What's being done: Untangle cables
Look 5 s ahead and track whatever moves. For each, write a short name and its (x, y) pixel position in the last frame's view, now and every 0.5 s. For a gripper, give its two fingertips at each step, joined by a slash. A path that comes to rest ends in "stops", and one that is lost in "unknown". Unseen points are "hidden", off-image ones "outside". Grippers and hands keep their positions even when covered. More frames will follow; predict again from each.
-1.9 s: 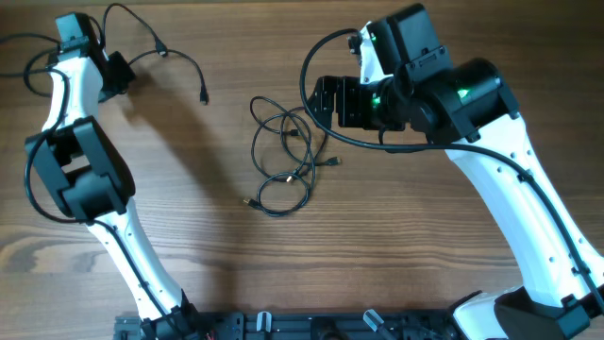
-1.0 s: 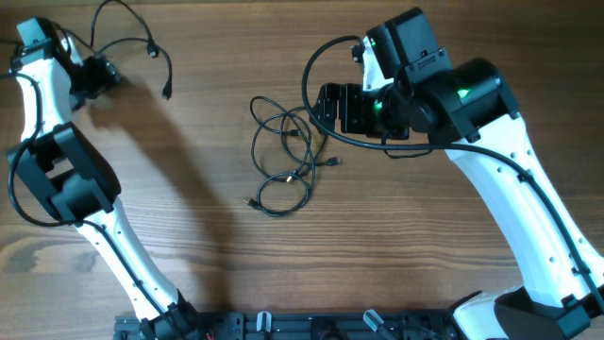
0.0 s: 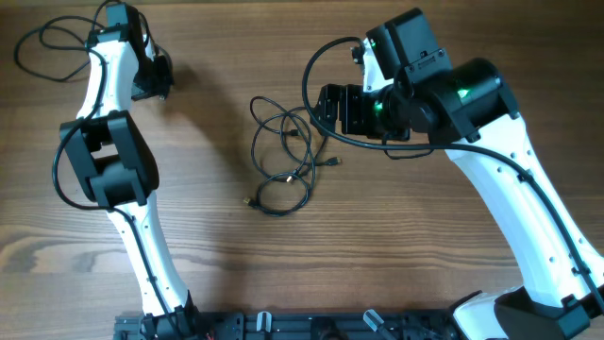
black cable with silver plug: (293, 145) (293, 145) (293, 145) (293, 145) (293, 145) (293, 145) (299, 143) (317, 117) (347, 53) (349, 76) (331, 44)
thin black looped cable: (285, 166) (285, 166) (285, 166) (285, 166) (285, 166) (285, 166) (292, 166) (304, 167) stops
robot's left gripper: (162, 92)/(162, 92) (169, 110)/(169, 110) (165, 83)/(165, 83) (174, 48)/(178, 47) (233, 74)/(261, 52) (260, 121)/(290, 124) (262, 119)/(287, 125) (297, 89)/(297, 89) outside outside outside
robot's right gripper: (313, 119)/(363, 123) (314, 121)/(364, 126) (315, 122)/(365, 127) (315, 122)/(365, 127) (355, 101)/(406, 114) (397, 106)/(447, 125) (395, 105)/(445, 125) (395, 105)/(445, 125) (384, 101)/(431, 122) (346, 87)/(382, 96) (327, 81)/(355, 80)

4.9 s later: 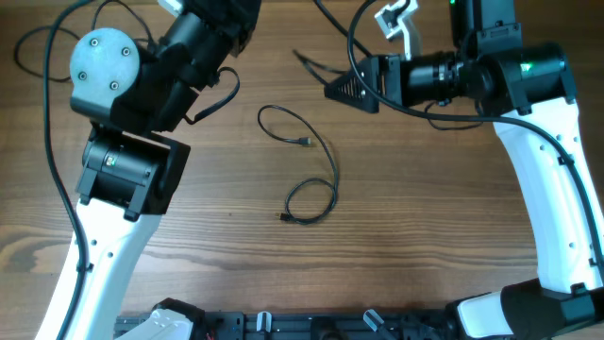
black cable with silver plug: (332, 45) (326, 40) (304, 72) (307, 68) (310, 64) (325, 71) (341, 78) (348, 83) (348, 87) (349, 92) (347, 100)
robot's left gripper: outside outside outside outside outside outside outside outside (249, 44)/outside (268, 104)/(314, 101) (290, 134)/(325, 142)
robot's right gripper: (327, 90)/(354, 88) (336, 76)/(337, 76) (342, 86)/(365, 83) (318, 96)/(350, 63) (323, 80)/(363, 53) (329, 74)/(374, 43) (335, 68)/(382, 37) (363, 55)/(366, 54) (353, 64)/(354, 64) (365, 67)/(365, 67) (372, 67)/(373, 67)

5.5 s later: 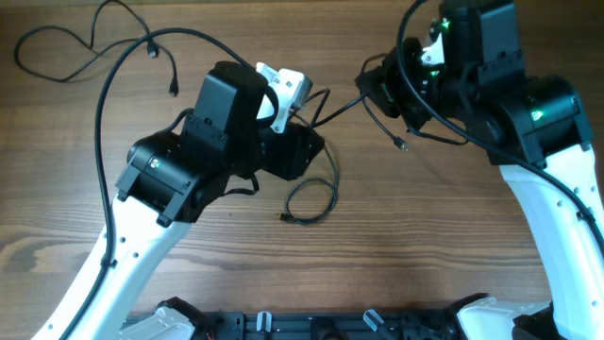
black cable with silver plug: (343, 110) (335, 111) (344, 116) (353, 128) (339, 138) (325, 139) (326, 141) (326, 142) (326, 128) (326, 115) (327, 102)
robot's left gripper: (302, 135)/(323, 143) (286, 120)/(286, 120) (213, 132)/(242, 124) (263, 108)/(292, 104) (310, 109)/(335, 125) (310, 99)/(333, 125) (327, 106)/(339, 124) (335, 117)/(337, 118) (337, 113)/(337, 114) (323, 93)/(323, 93) (313, 55)/(314, 55)
robot's right gripper: (359, 81)/(359, 81) (359, 83)/(360, 84) (352, 76)/(352, 76) (356, 80)/(356, 81) (343, 89)/(343, 89) (333, 92)/(333, 92) (334, 95)/(334, 96) (331, 98)/(332, 98) (331, 98)/(332, 99) (333, 68)/(362, 112) (425, 68)/(452, 118)

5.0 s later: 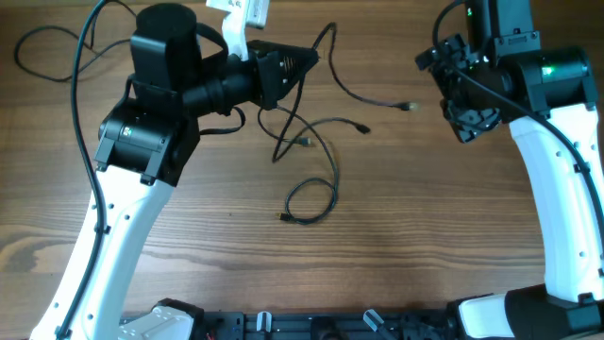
black cable with silver plug: (327, 102) (226, 99) (169, 130) (123, 132) (80, 126) (57, 123) (49, 127) (41, 130) (40, 133) (40, 135) (40, 138)
robot's left gripper: (313, 55)/(314, 55) (194, 23)/(194, 23) (128, 73)/(128, 73) (92, 64)/(92, 64) (38, 83)/(39, 83) outside/(27, 66) (24, 97)/(51, 69) (5, 171)/(33, 142) (9, 179)/(36, 160) (43, 165)/(43, 165) (82, 89)/(82, 89)
robot's right gripper: (425, 68)/(452, 118) (426, 79)/(468, 118) (421, 81)/(461, 118) (421, 82)/(462, 120) (420, 79)/(461, 117) (418, 76)/(458, 114) (417, 76)/(457, 114) (416, 77)/(457, 115) (416, 80)/(456, 117) (412, 80)/(452, 117) (411, 81)/(453, 117)

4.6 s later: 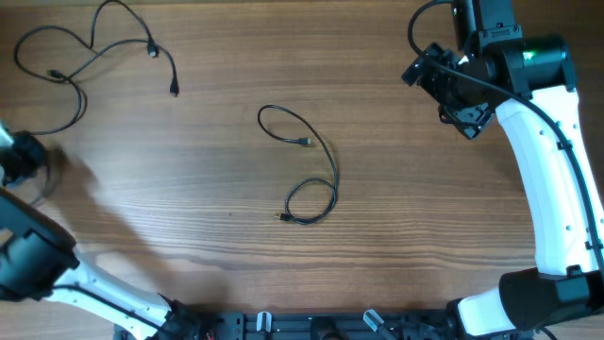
black cable with silver plug: (40, 136) (40, 138) (40, 140) (43, 142) (52, 144) (61, 146) (65, 149) (68, 153) (75, 159) stops
robot's left gripper: (45, 152)/(45, 151) (84, 90)/(84, 90) outside (16, 115)/(16, 115) (65, 116)/(81, 113) (49, 91)/(80, 81) (75, 97)/(101, 94) (96, 102)/(102, 102) (103, 119)/(109, 119) (56, 95)/(100, 87) (83, 128)/(108, 86)

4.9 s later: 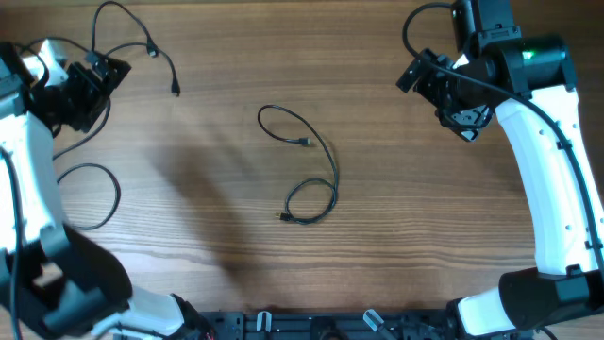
black cable with silver plug: (77, 161) (77, 161) (77, 161) (77, 161) (69, 145) (59, 125) stops
robot's left gripper: (105, 103)/(127, 69) (62, 189)/(80, 141) (26, 239)/(28, 206) (61, 235)/(68, 214) (68, 193)/(68, 193) (64, 178)/(66, 136) (127, 110)/(145, 70) (267, 129)/(307, 111) (233, 137)/(274, 115) (208, 153)/(242, 120) (174, 159)/(202, 121)
robot's right gripper: (404, 87)/(446, 122) (403, 88)/(446, 122) (403, 85)/(445, 119) (403, 85)/(445, 119) (403, 85)/(445, 119) (402, 87)/(444, 121) (402, 88)/(444, 122) (401, 101)/(447, 130) (388, 91)/(436, 112) (334, 112)/(378, 119) (296, 133)/(336, 123)

